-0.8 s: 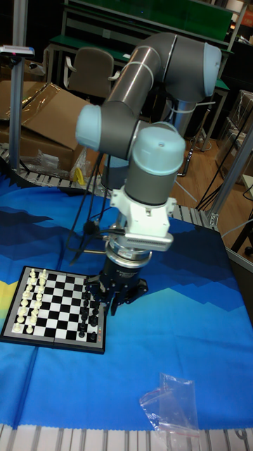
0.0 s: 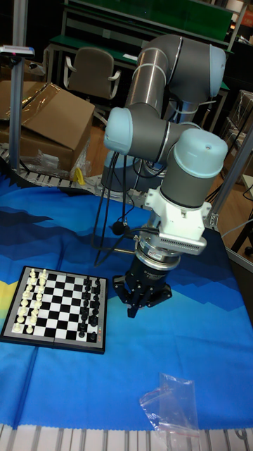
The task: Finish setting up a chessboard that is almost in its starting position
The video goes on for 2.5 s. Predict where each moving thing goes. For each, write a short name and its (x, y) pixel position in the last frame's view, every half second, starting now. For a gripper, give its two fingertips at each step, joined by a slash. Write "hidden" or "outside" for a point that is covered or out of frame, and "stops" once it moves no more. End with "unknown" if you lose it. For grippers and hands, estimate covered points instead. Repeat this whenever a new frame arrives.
black two-finger gripper: (129, 316)/(133, 317) (131, 321)/(134, 322) (132, 312)/(135, 313) (133, 305)/(136, 306) (134, 303)/(138, 304) (136, 301)/(140, 302)

